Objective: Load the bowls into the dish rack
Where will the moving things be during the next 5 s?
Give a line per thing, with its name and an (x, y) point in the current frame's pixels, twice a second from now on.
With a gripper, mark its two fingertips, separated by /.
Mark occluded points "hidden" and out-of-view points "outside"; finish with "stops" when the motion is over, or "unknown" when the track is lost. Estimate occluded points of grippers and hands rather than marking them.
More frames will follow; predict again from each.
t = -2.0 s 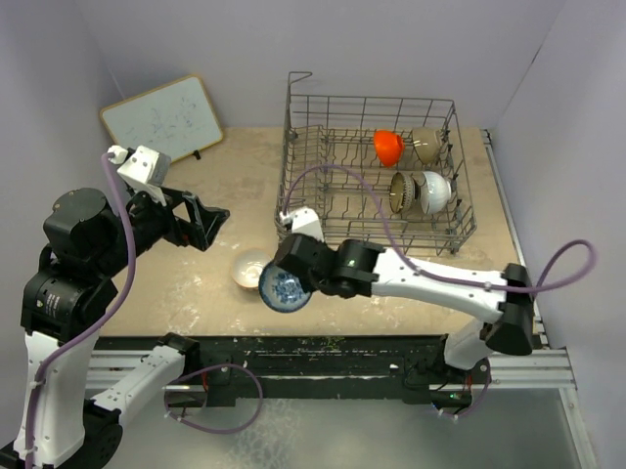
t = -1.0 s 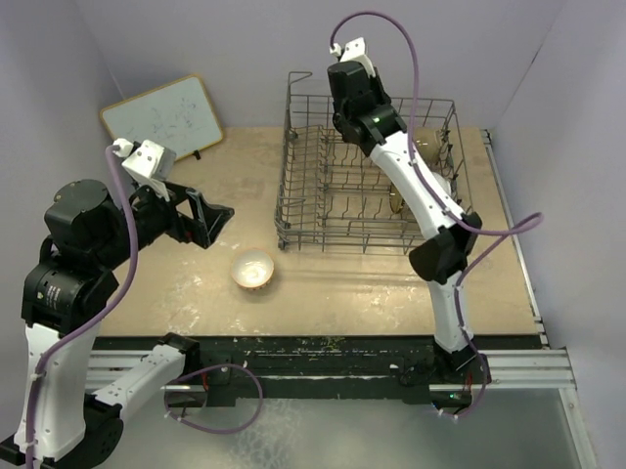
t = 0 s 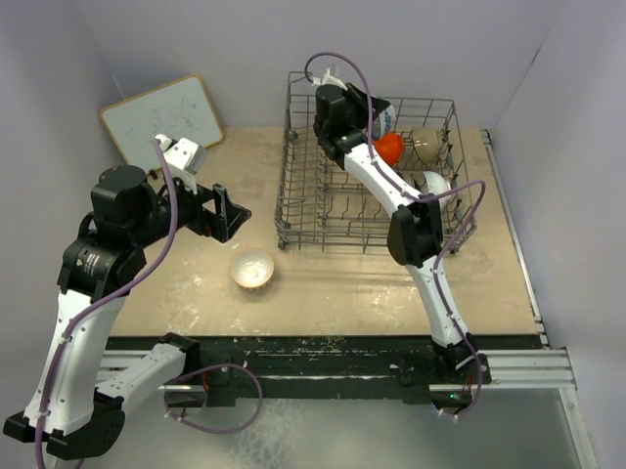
blue floral bowl: (383, 119) (373, 131) (374, 131) (370, 132) (367, 133) (371, 132) (368, 130) (364, 131) hidden hidden hidden
robot's left gripper: (217, 193)/(250, 211) (218, 195)/(250, 214) (219, 194)/(251, 214) (219, 197)/(251, 216) (221, 197)/(252, 216) (225, 198)/(256, 219) (230, 203)/(260, 224) (237, 199)/(267, 218) (257, 177)/(286, 189) (270, 180)/(298, 185) (288, 190)/(309, 192)
robot's right gripper: (386, 102)/(386, 102) (376, 114)/(376, 114) (377, 112)/(377, 112) (371, 115)/(371, 115) (369, 115)/(369, 114) (374, 114)/(374, 114) (373, 114)/(374, 114) (368, 116)/(368, 115) (379, 111)/(380, 111) (385, 104)/(385, 104) (397, 118)/(398, 118)

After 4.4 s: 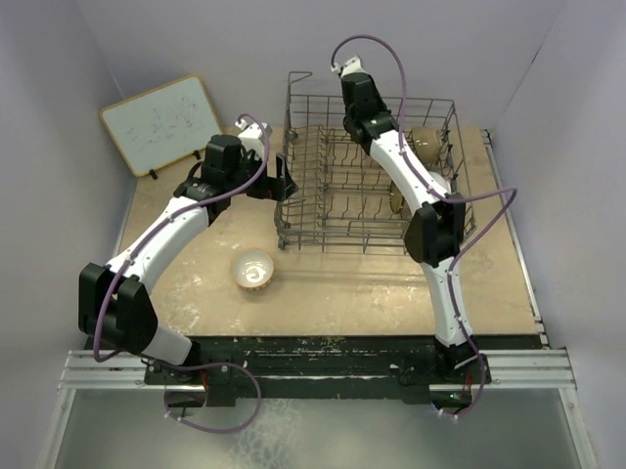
blue floral bowl: hidden hidden hidden (410, 135) (401, 130) (392, 135) stops
wire dish rack: (374, 177) (382, 179) (391, 180) (398, 182) stops
beige bowl: (426, 145) (431, 144) (436, 144) stops
brown patterned bowl: (403, 192) hidden hidden hidden (428, 195) stops
plain white bowl: (435, 192) (444, 192) (453, 192) (460, 191) stops
robot's left gripper: (268, 182)/(296, 187) (286, 189)/(308, 191) (313, 204)/(332, 206) (317, 210)/(336, 213) (316, 210)/(334, 215) (316, 211)/(334, 216) (316, 212)/(334, 217) (316, 212)/(334, 217) (316, 212)/(334, 217) (316, 212)/(334, 218) (317, 217)/(335, 224)
robot's right gripper: (384, 105)/(385, 105) (394, 116)/(395, 116) (414, 127)/(415, 126) (417, 120)/(417, 119) (403, 118)/(403, 117) (396, 117)/(396, 117) (386, 120)/(387, 119) (377, 130)/(379, 126) (386, 123)/(386, 123) (390, 116)/(390, 116) (391, 119)/(391, 118)

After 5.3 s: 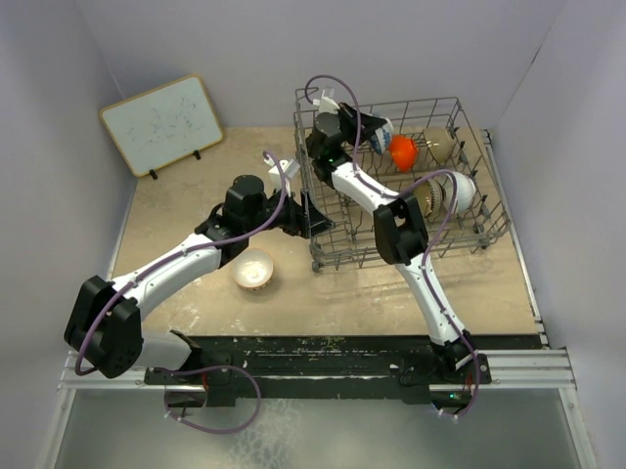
blue floral bowl: (380, 137) (381, 140) (383, 138) (376, 144) (374, 147) (372, 150) (372, 151) hidden (366, 153) stops
robot's left gripper: (317, 218)/(334, 225) (317, 219)/(334, 226) (317, 219)/(334, 226) (317, 219)/(334, 226) (317, 219)/(334, 226) (315, 218)/(333, 225) (313, 216)/(332, 223) (311, 196)/(335, 206) (273, 191)/(302, 205) (263, 244)/(286, 249) (271, 270)/(285, 271)
robot's right gripper: (383, 120)/(383, 120) (386, 124)/(386, 123) (389, 123)/(389, 123) (383, 135)/(391, 119) (381, 139)/(390, 120) (358, 149)/(377, 131) (351, 159)/(377, 143) (355, 147)/(388, 134) (374, 140)/(414, 133) (371, 132)/(411, 126) (376, 133)/(416, 126)

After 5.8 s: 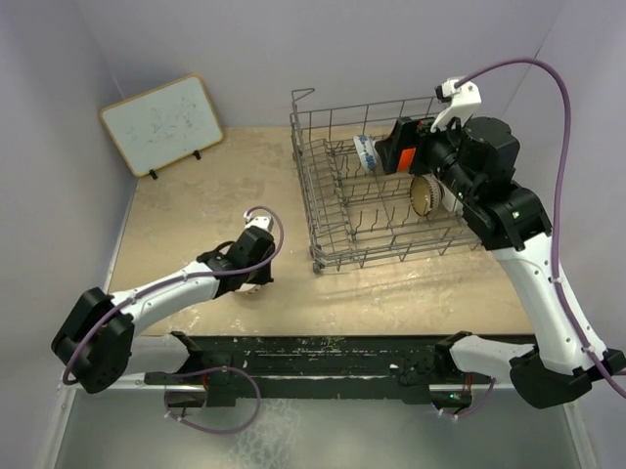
blue floral bowl: (366, 153) (366, 153) (366, 153) (366, 153) hidden hidden hidden (352, 162) (348, 164) stops
white bowl with dark stripes: (249, 274) (278, 230) (351, 167) (400, 138) (414, 163) (416, 178) (410, 187) (401, 194) (393, 197) (387, 199) (381, 203)
wire dish rack: (395, 182) (395, 182) (395, 182) (395, 182) (395, 182) (394, 183) (391, 186) (384, 191) (376, 197) stops
orange bowl: (399, 152) (399, 152) (399, 152) (399, 152) (399, 151) (398, 151) (396, 153) (390, 158) (383, 164) stops
beige bowl: hidden hidden hidden (436, 143) (436, 143) (435, 144) (433, 146) (428, 152) (422, 159) stops
brown patterned bowl: (425, 194) (425, 194) (425, 194) (425, 195) (425, 195) (424, 197) (422, 199) (415, 206) (407, 213) stops
plain white bowl: (457, 190) (457, 190) (457, 190) (457, 190) (457, 190) (455, 191) (453, 194) (446, 200) (438, 207) stops
robot's left gripper: (267, 272)/(267, 272) (280, 209)/(280, 209) (359, 140)/(359, 140) (431, 139)/(431, 139) (433, 159)/(434, 159) (429, 163)/(429, 163) (419, 166)/(419, 166) (406, 177)/(406, 175) (396, 181)/(399, 173) (394, 180)/(397, 174) (376, 187)/(383, 178)
robot's right gripper: (379, 141)/(419, 134) (384, 134)/(425, 129) (426, 103)/(471, 104) (472, 113)/(517, 118) (456, 127)/(501, 132) (455, 133)/(500, 138) (454, 134)/(499, 138) (449, 134)/(494, 137) (445, 135)/(490, 137) (441, 134)/(487, 136) (434, 132)/(479, 133)

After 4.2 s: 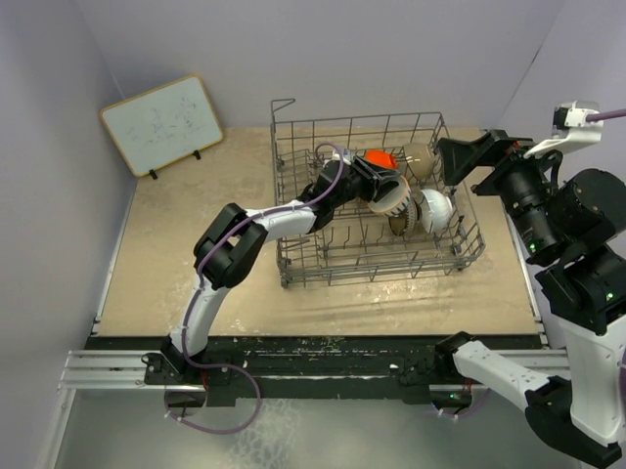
white bowl with dark stripes: (390, 196) (385, 201) (376, 206) (375, 206) (375, 206) (375, 206) (375, 206) (375, 205) (375, 204) hidden (391, 197)
robot's left gripper: (395, 182)/(398, 173) (388, 182)/(392, 174) (370, 188)/(380, 179) (364, 170)/(384, 154) (292, 124)/(319, 120) (242, 160)/(274, 172) (245, 192)/(277, 204) (243, 199)/(275, 210) (239, 201)/(272, 212) (234, 205)/(267, 215) (226, 210)/(260, 220)
robot's right gripper: (442, 134)/(488, 137) (439, 134)/(485, 135) (432, 132)/(477, 133) (427, 134)/(472, 134) (404, 152)/(445, 153) (371, 187)/(399, 190) (385, 197)/(406, 200) (389, 205)/(398, 207) (397, 203)/(397, 203) (396, 185)/(396, 185) (405, 196)/(405, 196)

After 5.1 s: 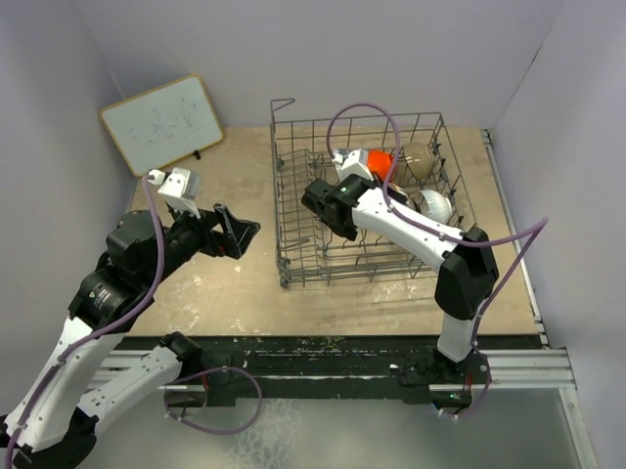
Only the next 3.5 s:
white bowl with dark stripes: (391, 197) (386, 199) (378, 203) hidden hidden hidden (370, 220) (370, 220)
robot's left gripper: (224, 213)/(258, 223) (220, 213)/(254, 222) (221, 216)/(255, 225) (221, 218)/(255, 226) (228, 213)/(263, 222) (238, 198)/(273, 207) (258, 180)/(294, 185) (236, 175)/(275, 176)
robot's right gripper: (405, 196)/(405, 196) (396, 192)/(396, 192) (386, 195)/(387, 194) (372, 207)/(388, 193) (370, 224)/(390, 204) (332, 196)/(368, 182) (363, 144)/(403, 141) (363, 157)/(401, 153)

